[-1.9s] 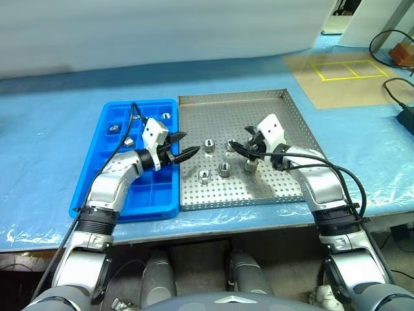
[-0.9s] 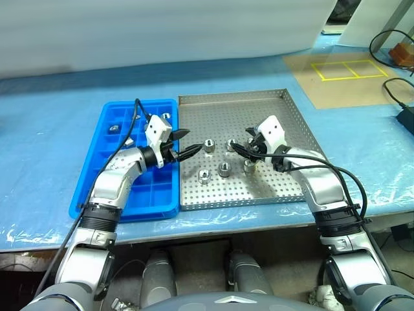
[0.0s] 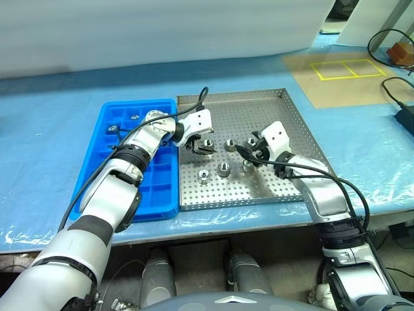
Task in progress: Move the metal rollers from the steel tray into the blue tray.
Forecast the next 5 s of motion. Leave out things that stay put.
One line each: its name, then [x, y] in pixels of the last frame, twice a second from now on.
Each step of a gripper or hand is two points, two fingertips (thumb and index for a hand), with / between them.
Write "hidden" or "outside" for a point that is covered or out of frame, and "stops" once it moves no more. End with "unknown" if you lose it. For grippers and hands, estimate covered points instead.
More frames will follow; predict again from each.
metal roller: [208, 145] [208, 145] [208, 144] [209, 133] [181, 123] [123, 140] [105, 148] [119, 143] [123, 148] hidden hidden
metal roller: [204, 176] [204, 176] [204, 176] [203, 176] [203, 176] [212, 176] [221, 177] [218, 176] [215, 176] [209, 175] [202, 175]
metal roller: [224, 169] [224, 169] [224, 169] [223, 169] [224, 169] [233, 170] [242, 172] [239, 171] [236, 170] [229, 169] [223, 167]
metal roller: [248, 166] [249, 166] [249, 167] [247, 165] [249, 165] hidden hidden hidden [259, 169] [253, 166] [248, 163]
metal roller: [251, 144] [251, 144] [251, 144] [250, 143] hidden hidden [273, 148] hidden hidden hidden [248, 142]
blue compartment tray: [131, 157] [131, 157] [131, 157] [129, 158] [129, 158] [141, 153] [151, 150] [148, 150] [145, 151] [137, 154] [128, 157]
left gripper: [212, 132]/[217, 152] [213, 137]/[216, 153] [212, 139]/[214, 152] [214, 127]/[217, 140] [188, 116]/[189, 130] [127, 133]/[134, 145] [109, 143]/[119, 149] [121, 134]/[133, 142] [130, 124]/[151, 139] [164, 137]/[172, 155] [197, 150]/[194, 172]
right gripper: [252, 133]/[235, 146] [256, 137]/[238, 149] [258, 138]/[239, 150] [252, 130]/[233, 144] [219, 122]/[206, 141] [182, 129]/[176, 151] [169, 136]/[164, 159] [177, 136]/[173, 159] [189, 135]/[184, 156] [219, 140]/[209, 159] [249, 145]/[234, 161]
human hand: outside outside [340, 12]/[343, 15] [332, 13]/[335, 15] [331, 13]/[335, 16] outside outside outside outside outside [327, 10]/[331, 13]

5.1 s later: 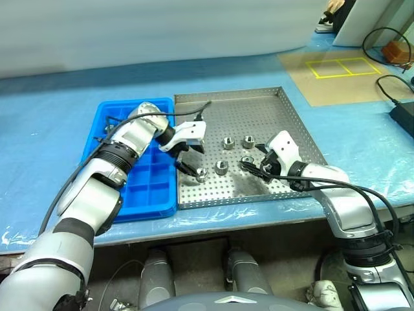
metal roller: hidden [102, 161] [102, 161] hidden [106, 159] [115, 154] [123, 149] [123, 149] [124, 149] hidden [100, 161]
metal roller: [201, 175] [200, 175] [200, 176] [199, 166] [169, 139] [143, 156] [116, 172] [111, 180] [115, 186] hidden [92, 200]
metal roller: [221, 167] [220, 167] [219, 167] [219, 168] [224, 169] [231, 170] [237, 170] [238, 170] [235, 170] [229, 168] [219, 167]
metal roller: [246, 163] [245, 162] [245, 162] [246, 163] [250, 165] [256, 167] [261, 170] [261, 170] [259, 169] [254, 165] [243, 161]
metal roller: [228, 143] [227, 143] [226, 143] [226, 143] [231, 144] hidden hidden hidden hidden [237, 144] [225, 142]
blue compartment tray: [127, 158] [126, 158] [125, 158] [125, 158] [129, 157] [138, 154] [147, 151] [147, 150] [144, 151] [136, 154] [124, 157]
left gripper: [204, 152]/[199, 175] [203, 163]/[198, 189] [202, 168]/[201, 186] [204, 159]/[201, 174] [177, 133]/[177, 148] [148, 149]/[153, 162] [119, 165]/[128, 177] [110, 166]/[124, 181] [134, 153]/[150, 175] [195, 132]/[204, 155] [224, 152]/[227, 175]
right gripper: [255, 146]/[239, 162] [255, 146]/[239, 162] [252, 147]/[237, 163] [250, 144]/[235, 161] [206, 132]/[199, 154] [193, 138]/[189, 161] [180, 144]/[179, 168] [181, 144]/[180, 167] [198, 141]/[194, 162] [235, 133]/[224, 152] [265, 139]/[248, 155]

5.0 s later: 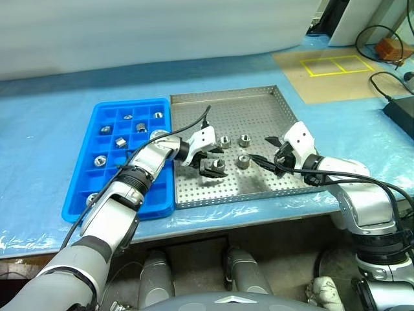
metal roller: [100, 161] [102, 161] [102, 161] [93, 165] hidden hidden [116, 150] hidden hidden [107, 155] [106, 155]
metal roller: [92, 200] [94, 200] [94, 200] hidden [92, 198] [98, 193] [104, 189] [105, 188] hidden hidden hidden
metal roller: [219, 167] [219, 167] [219, 164] [193, 143] [142, 135] [132, 148] [123, 161] [129, 169] hidden hidden hidden
metal roller: [243, 161] [245, 162] [245, 163] [240, 163] [248, 165] [253, 166] [258, 168] [258, 167] [254, 165] [252, 165] [249, 165]
metal roller: [245, 140] [246, 141] [246, 141] [242, 141] hidden hidden hidden hidden hidden [254, 143] [253, 143]
metal roller: [225, 142] [226, 143] [226, 143] [222, 143] [230, 144] hidden hidden hidden hidden [234, 143] [233, 143]
blue compartment tray: [124, 157] [125, 158] [125, 158] [118, 161] [129, 157] [135, 155] [140, 152] [140, 153] [134, 155] [132, 155] [131, 156]
left gripper: [224, 152]/[227, 175] [222, 156]/[225, 179] [219, 157]/[224, 171] [195, 137]/[198, 151] [142, 129]/[151, 140] [133, 142]/[143, 153] [123, 155]/[135, 166] [141, 143]/[154, 158] [178, 144]/[189, 160] [199, 146]/[208, 162] [196, 146]/[205, 163]
right gripper: [265, 139]/[248, 155] [267, 139]/[250, 155] [262, 138]/[246, 155] [250, 137]/[235, 154] [209, 132]/[200, 152] [198, 136]/[191, 157] [186, 141]/[181, 163] [198, 140]/[193, 162] [228, 146]/[220, 166] [253, 157]/[240, 175] [251, 159]/[241, 170]

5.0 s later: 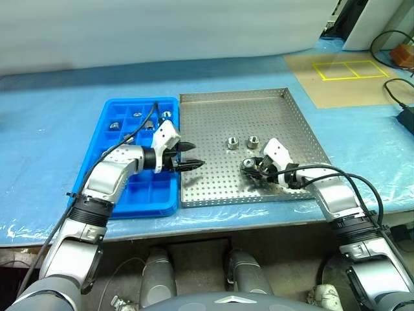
metal roller: [106, 155] hidden [113, 150] [114, 150] hidden hidden hidden hidden [107, 155] [112, 153] hidden
metal roller: hidden [92, 196] [102, 189] [103, 188] [107, 187] hidden hidden hidden [97, 194] [103, 190] [107, 187]
metal roller: hidden [117, 174] [127, 168] [128, 168] [131, 167] hidden hidden hidden [119, 172] [126, 169] [129, 167]
metal roller: [249, 165] [210, 132] [176, 145] [169, 159] [173, 168] [165, 175] [165, 175] [165, 175] [164, 175] [169, 173] [170, 170]
metal roller: [253, 143] hidden hidden hidden hidden [255, 142] [254, 142] [255, 141] [208, 121] [158, 147] [152, 147]
metal roller: [233, 143] hidden hidden hidden hidden [234, 143] [234, 143] [234, 143] [233, 143] hidden [244, 146]
blue compartment tray: [131, 156] [129, 157] [138, 152] [139, 152] [142, 152] [132, 155] [132, 155] [132, 155] [131, 155] [138, 153] [142, 151]
left gripper: [196, 146]/[205, 163] [163, 124]/[173, 140] [124, 121]/[138, 134] [127, 123]/[142, 137] [146, 122]/[161, 136] [195, 133]/[206, 148] [191, 134]/[202, 148] [188, 134]/[199, 150] [158, 120]/[169, 137] [121, 122]/[137, 138] [121, 128]/[138, 143]
right gripper: [251, 159]/[241, 170] [212, 126]/[202, 139] [176, 138]/[169, 154] [168, 152]/[162, 167] [205, 129]/[197, 149] [257, 128]/[244, 143] [264, 139]/[250, 150] [259, 136]/[248, 144] [210, 115]/[201, 128] [159, 140]/[152, 156] [162, 131]/[154, 148]

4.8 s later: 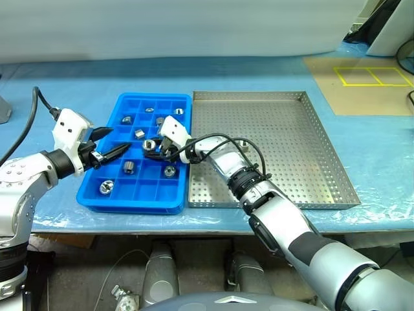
metal roller: [106, 187] [107, 186] hidden hidden hidden hidden [98, 187] [90, 184] [91, 184] [92, 183] [97, 180]
metal roller: [129, 167] [131, 166] hidden hidden hidden [122, 171] [127, 168] hidden hidden [119, 166] [123, 164]
metal roller: [170, 171] [171, 169] [165, 169] [161, 170] [161, 170] [164, 169] [168, 168] hidden hidden hidden hidden
metal roller: [243, 146] [244, 146] [237, 144] [233, 142] [226, 141] [200, 142] [161, 155] [145, 170] [141, 171] [137, 171] [134, 177]
blue compartment tray: [141, 152] [143, 151] [135, 153] [131, 155] [131, 155] [133, 154] [136, 152] [134, 152] [134, 152] [134, 152] [138, 151]
left gripper: [113, 129]/[131, 144] [132, 126]/[148, 141] [168, 132]/[181, 147] [189, 140]/[199, 155] [183, 137]/[194, 152] [160, 129]/[173, 144] [133, 130]/[148, 144] [125, 137]/[142, 151] [118, 133]/[135, 146] [111, 128]/[129, 142] [111, 129]/[128, 141]
right gripper: [150, 139]/[144, 155] [179, 118]/[170, 139] [219, 118]/[206, 137] [237, 131]/[223, 145] [228, 135]/[217, 147] [200, 136]/[193, 149] [161, 147]/[155, 164] [145, 163]/[140, 180] [142, 163]/[136, 180] [138, 164]/[132, 181] [135, 169]/[129, 186]

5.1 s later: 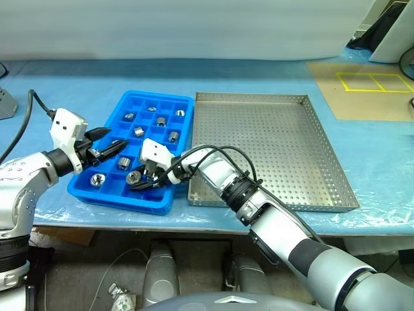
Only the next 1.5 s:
metal roller: [116, 144] [116, 144] hidden [109, 149]
metal roller: [133, 178] [135, 188] [136, 191] [132, 194]
left gripper: [111, 129]/[127, 141] [118, 124]/[134, 137] [139, 125]/[154, 137] [175, 130]/[189, 141]
right gripper: [134, 170]/[129, 187] [126, 152]/[122, 175] [208, 145]/[201, 161] [271, 131]/[256, 143]

